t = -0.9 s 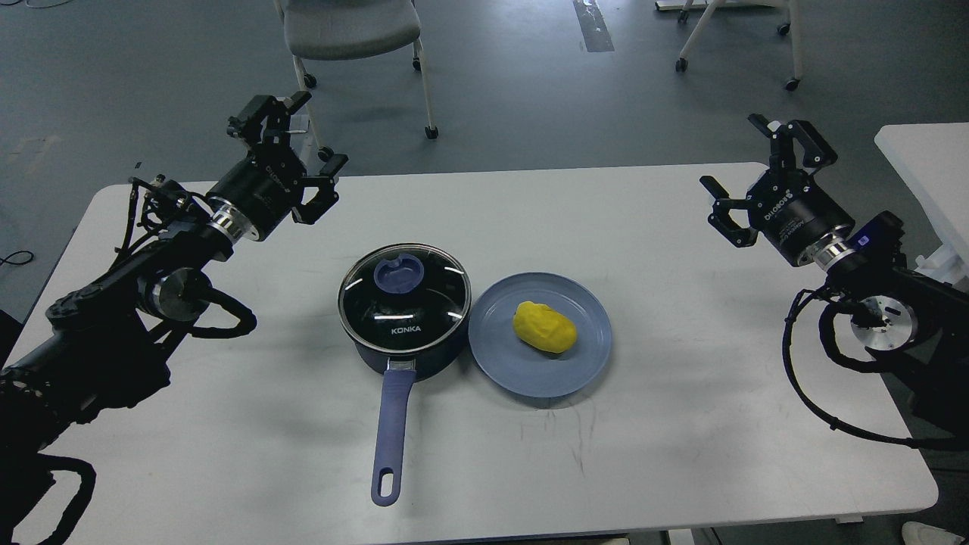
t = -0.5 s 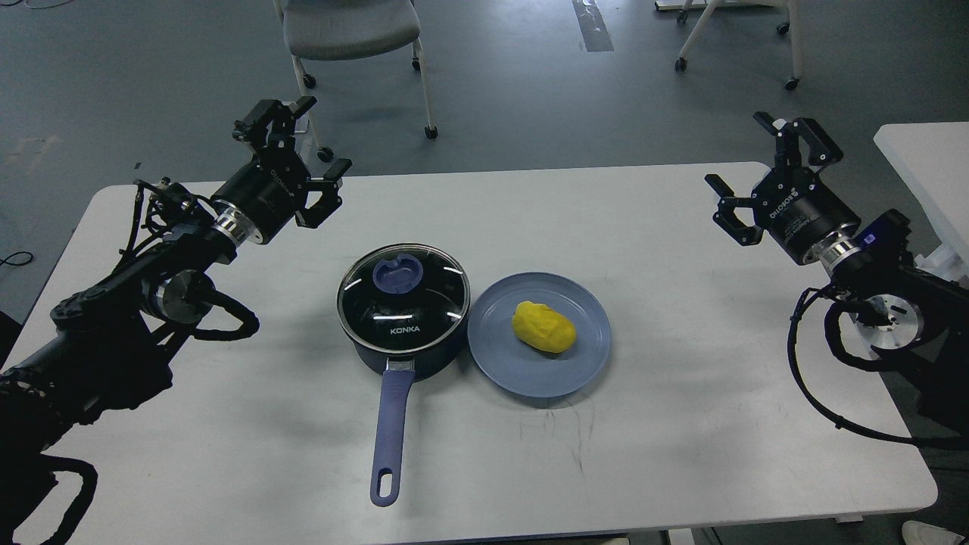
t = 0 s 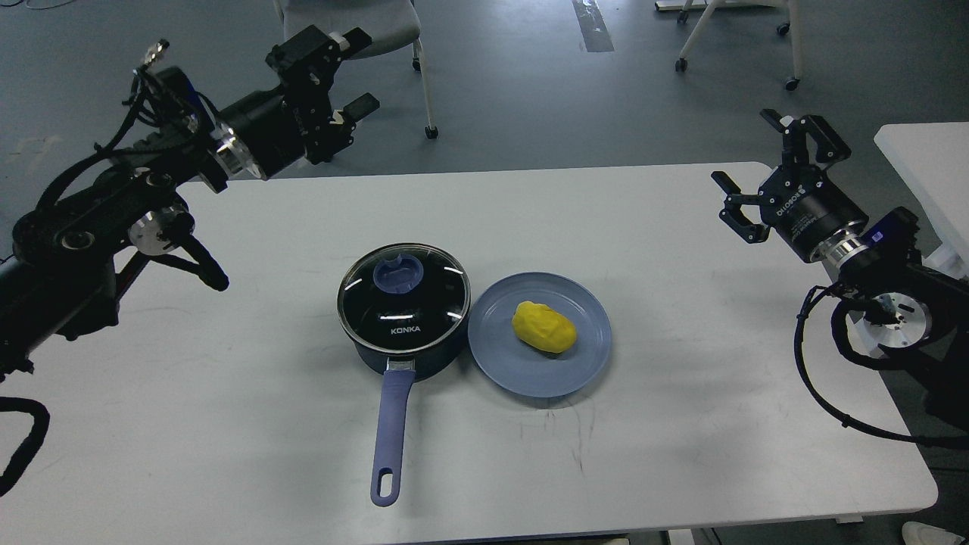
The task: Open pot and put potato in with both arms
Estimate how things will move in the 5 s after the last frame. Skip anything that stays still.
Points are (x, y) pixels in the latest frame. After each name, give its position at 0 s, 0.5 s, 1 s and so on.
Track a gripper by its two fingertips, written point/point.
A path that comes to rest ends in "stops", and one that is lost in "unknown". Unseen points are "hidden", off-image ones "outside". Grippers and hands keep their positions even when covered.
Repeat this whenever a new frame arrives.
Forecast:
glass lid with blue knob: (403, 297) (403, 297) (403, 297) (403, 297) (406, 289) (347, 268) (230, 281) (200, 322) (202, 335) stops
robot's left gripper: (393, 23)/(397, 84) (483, 232)/(447, 193) (440, 284)/(409, 237) (432, 298)/(402, 254) (428, 286)/(414, 265) (405, 245)/(393, 225) (231, 267)/(214, 249) (225, 306)/(206, 289) (218, 321)/(193, 302) (220, 327)/(176, 296) (291, 84)/(269, 122)
robot's right gripper: (784, 118)/(735, 175) (793, 117)/(743, 175) (803, 115)/(753, 172) (811, 114)/(760, 172) (811, 114)/(760, 172) (811, 116)/(760, 174) (821, 113)/(769, 171) (820, 114)/(769, 172) (825, 112)/(773, 171) (826, 112)/(774, 170) (842, 82)/(790, 146)

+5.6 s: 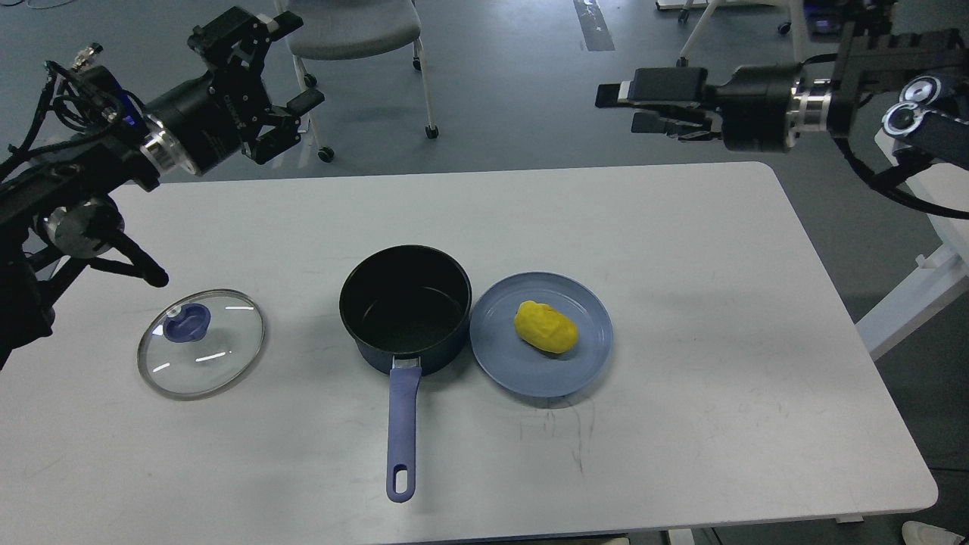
yellow potato: (545, 327) (545, 327) (545, 327) (545, 327) (546, 328) (541, 305) (471, 295) (425, 284) (432, 294) (395, 320) (394, 321)
robot's right gripper: (636, 86)/(663, 118) (568, 283)/(606, 249) (561, 328)/(593, 287) (538, 342)/(567, 301) (535, 343)/(552, 320) (545, 290)/(548, 287) (444, 269)/(448, 265) (421, 277)/(428, 272) (420, 277)/(452, 260) (412, 248)/(454, 231) (594, 85)/(614, 123)

